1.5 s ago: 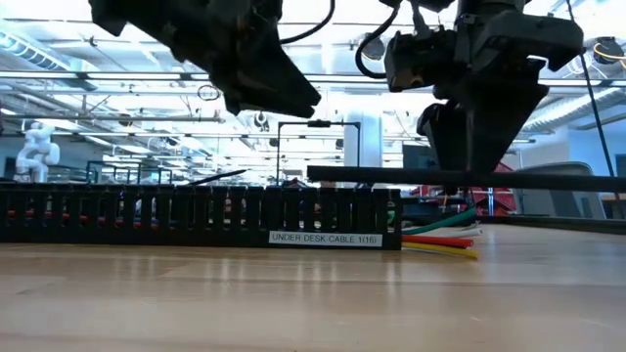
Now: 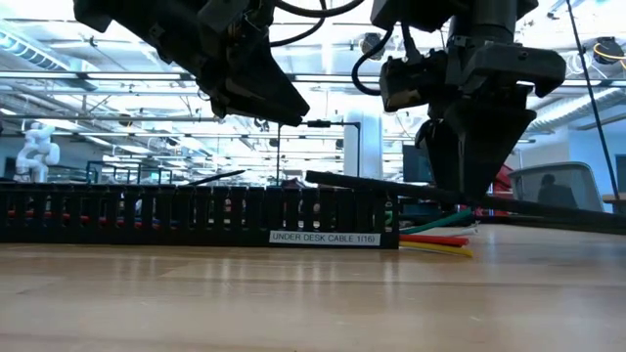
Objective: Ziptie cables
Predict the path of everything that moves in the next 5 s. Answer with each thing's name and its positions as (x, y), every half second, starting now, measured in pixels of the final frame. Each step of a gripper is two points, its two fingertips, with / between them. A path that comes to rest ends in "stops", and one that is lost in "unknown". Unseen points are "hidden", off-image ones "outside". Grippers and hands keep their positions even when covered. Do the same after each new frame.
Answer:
long black duct cover: (474, 200) (477, 200) (479, 199) (474, 211) (474, 211) (474, 211) (474, 211) (474, 211) (476, 212) stops
robot's left gripper: (301, 121)/(308, 111) (300, 123)/(306, 114) (299, 125)/(304, 116) (313, 145)/(318, 133) (313, 147)/(319, 135) (325, 129)/(331, 111) (325, 129)/(331, 111) (324, 130)/(331, 112) (321, 135)/(327, 119) (321, 136)/(327, 120) (302, 160)/(308, 149)
robot's right gripper: (463, 204)/(447, 208) (470, 202)/(450, 208) (472, 202)/(449, 207) (471, 202)/(448, 207) (467, 200)/(443, 206) (457, 198)/(435, 204) (471, 193)/(443, 205) (440, 175)/(420, 184) (452, 197)/(433, 207) (462, 208)/(444, 218) (461, 127)/(449, 146)

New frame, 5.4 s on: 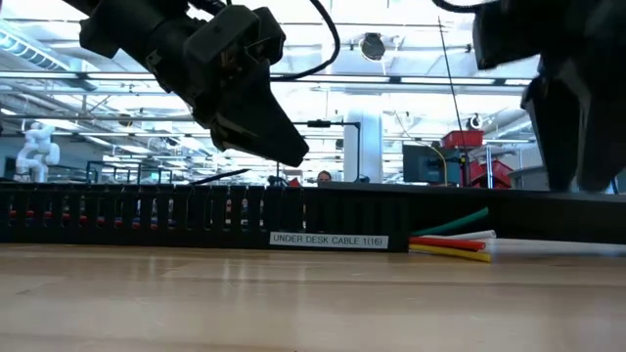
long black duct cover: (479, 214) (479, 214) (504, 193) (478, 154) (451, 115) (393, 51) (374, 38) (359, 37) (337, 47) (319, 53) (314, 52)
multicolored cable bundle: (236, 221) (236, 221) (238, 204) (238, 210) (238, 215) stops
robot's left gripper: (301, 162)/(306, 153) (302, 161)/(309, 153) (319, 124)/(327, 110) (332, 95)/(340, 77) outside outside outside (249, 28)/outside (237, 45)/(226, 2) (231, 65)/(223, 22) (235, 82)/(231, 43)
robot's right gripper: (573, 187)/(552, 187) (582, 233)/(563, 217) (585, 205)/(584, 205) (556, 153)/(556, 152) (469, 112)/(469, 111) (392, 41)/(392, 40) (386, 46)/(386, 45) (384, 44)/(384, 43) (364, 54)/(364, 53) (345, 53)/(345, 52) (343, 53)/(343, 52)

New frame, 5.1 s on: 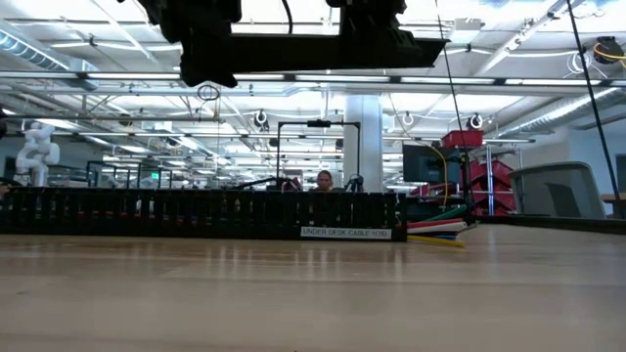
long black duct cover: (314, 53) (318, 57) (317, 63) (316, 71) (315, 80) (334, 101) (360, 137) (367, 160) (368, 172) (369, 184) (370, 187)
robot's left gripper: (235, 84)/(232, 47) (232, 89)/(233, 63) (232, 90)/(234, 65) (228, 94)/(231, 71) (227, 103)/(229, 88) (226, 109)/(220, 101) (216, 151)/(208, 138) (216, 172)/(209, 159) (211, 180)/(202, 167) (215, 175)/(202, 168) (216, 175)/(203, 167)
robot's right gripper: (343, 53)/(343, 52) (343, 53)/(343, 52) (336, 57)/(333, 50) (329, 59)/(323, 43) (320, 39)/(315, 23) outside (396, 11)/(396, 21) (404, 18)/(403, 26) (410, 21)/(408, 29) (472, 71)/(464, 85) (528, 156)/(507, 167)

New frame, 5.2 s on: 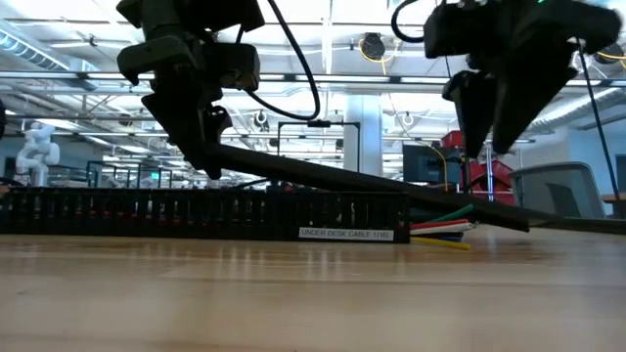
long black duct cover: (370, 187) (370, 187) (370, 187) (367, 188) (368, 187) (369, 187) (365, 189) (360, 190) (356, 192) (352, 192) (350, 192)
robot's left gripper: (215, 175)/(203, 167) (215, 175)/(203, 167) (215, 175)/(203, 166) (215, 175)/(203, 166) (216, 175)/(204, 166) (209, 177)/(193, 171) (192, 180)/(172, 176) (185, 187)/(163, 187) (180, 187)/(158, 189) (184, 186)/(164, 189) (184, 186)/(164, 189)
robot's right gripper: (490, 152)/(469, 156) (464, 162)/(446, 168) (463, 188)/(444, 194) (461, 209)/(444, 212) (467, 216)/(452, 219) (463, 203)/(450, 209) (453, 171)/(443, 181) (440, 168)/(434, 176) (428, 163)/(424, 171) (441, 193)/(436, 197) (422, 184)/(415, 188)

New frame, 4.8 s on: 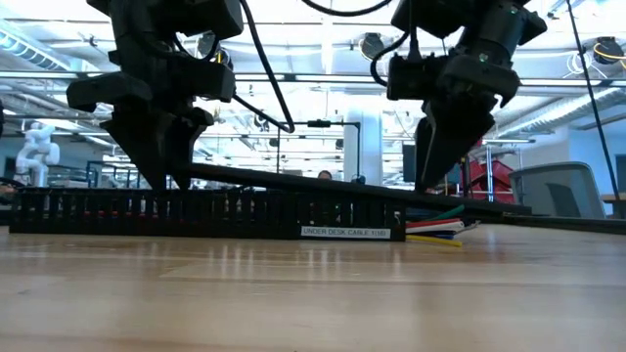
long black duct cover: (351, 192) (349, 192) (349, 192) (348, 193) (348, 193) (350, 193) (349, 181) (343, 183) (340, 181) (343, 181) (347, 176)
robot's left gripper: (184, 186)/(164, 189) (183, 186)/(164, 189) (183, 186)/(164, 189) (183, 186)/(165, 188) (184, 186)/(166, 188) (185, 186)/(168, 188) (188, 185)/(171, 187) (182, 199)/(165, 203) (180, 195)/(164, 202) (187, 191)/(169, 200) (190, 177)/(172, 185)
robot's right gripper: (424, 186)/(419, 191) (420, 188)/(410, 190) (435, 196)/(416, 196) (437, 214)/(418, 213) (435, 211)/(420, 211) (440, 212)/(426, 212) (438, 195)/(423, 195) (434, 192)/(419, 191) (425, 190)/(413, 190) (424, 190)/(413, 190) (420, 189)/(410, 189)

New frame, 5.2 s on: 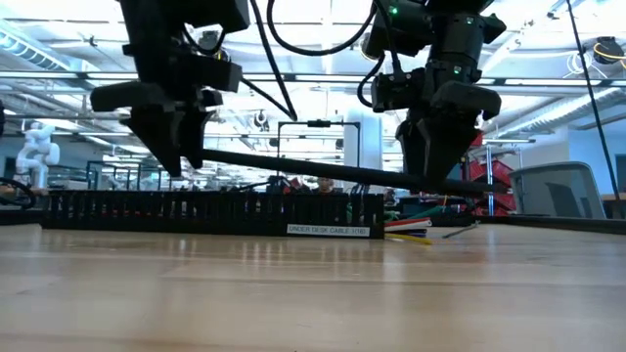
black slotted cable duct: (214, 213) (214, 213) (214, 213) (214, 213) (217, 213) (225, 213) (231, 213) (236, 213) (240, 213) (245, 213) (247, 213)
long black duct cover: (349, 174) (340, 173) (332, 173) (325, 173) (327, 177) (329, 180) (334, 181) (340, 178) (347, 178) (349, 184) (350, 184)
multicolored cable bundle: (243, 215) (243, 215) (243, 215) (243, 215) (245, 215) (251, 215) (256, 215) (261, 215) (266, 215) (271, 215) (274, 215)
robot's left gripper: (197, 167)/(179, 175) (192, 170)/(175, 171) (186, 157)/(170, 155) (178, 184)/(161, 186) (180, 189)/(163, 194) (183, 204)/(165, 212) (187, 207)/(170, 216) (192, 206)/(178, 216) (194, 206)/(182, 215) (198, 205)/(188, 214) (206, 203)/(195, 212)
robot's right gripper: (424, 190)/(414, 190) (423, 190)/(412, 190) (415, 187)/(405, 188) (410, 186)/(400, 186) (405, 185)/(396, 184) (407, 185)/(398, 185) (406, 184)/(399, 186) (397, 173)/(401, 185) (398, 176)/(401, 182) (402, 177)/(398, 181) (390, 171)/(390, 178)

